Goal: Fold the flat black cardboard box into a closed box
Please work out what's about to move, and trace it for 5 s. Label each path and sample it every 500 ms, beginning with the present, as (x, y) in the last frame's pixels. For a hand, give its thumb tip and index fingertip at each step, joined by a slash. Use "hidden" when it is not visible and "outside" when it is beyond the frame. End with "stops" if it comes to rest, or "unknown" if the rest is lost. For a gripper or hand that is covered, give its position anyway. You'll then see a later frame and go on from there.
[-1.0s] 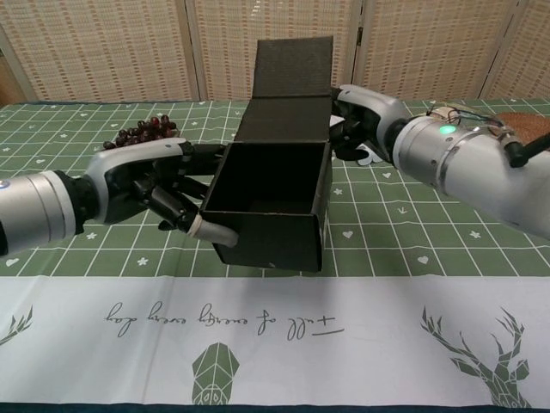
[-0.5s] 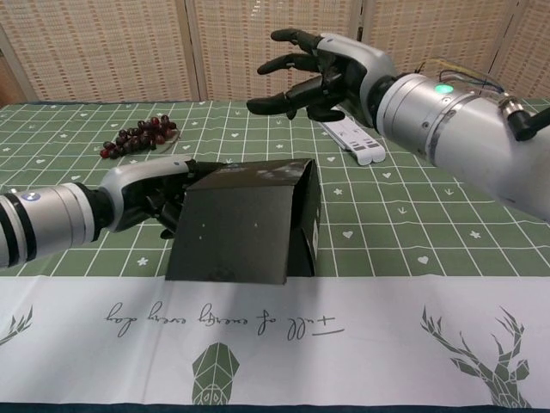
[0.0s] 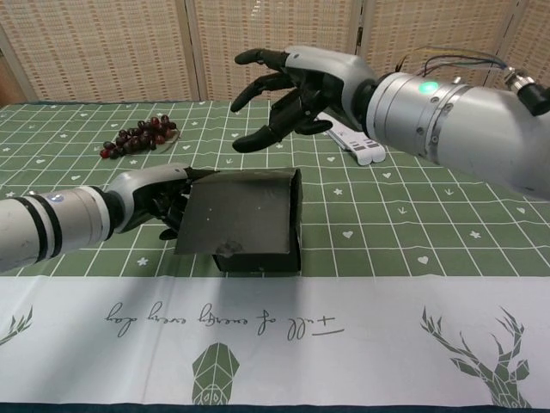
black cardboard box: (243, 220) (240, 219) (240, 225) (238, 225) (236, 226) (236, 226) (236, 213) (237, 215) (245, 219) (252, 218) (260, 217)
left robot hand: (211, 231)/(220, 173) (206, 236)/(202, 170) (182, 230)/(185, 158) (165, 224)/(172, 150) (161, 223)/(169, 149) (159, 224)/(166, 149) (156, 223)/(163, 147) (157, 218)/(163, 144) (156, 214)/(161, 141) (155, 208)/(165, 129) (95, 177)/(107, 71)
right robot hand: (234, 146)/(232, 109) (249, 193)/(232, 142) (272, 222)/(247, 170) (280, 234)/(250, 181) (275, 237)/(246, 183) (267, 238)/(241, 184) (267, 233)/(240, 180) (272, 237)/(239, 186) (277, 238)/(243, 194) (297, 224)/(266, 183) (426, 156)/(399, 107)

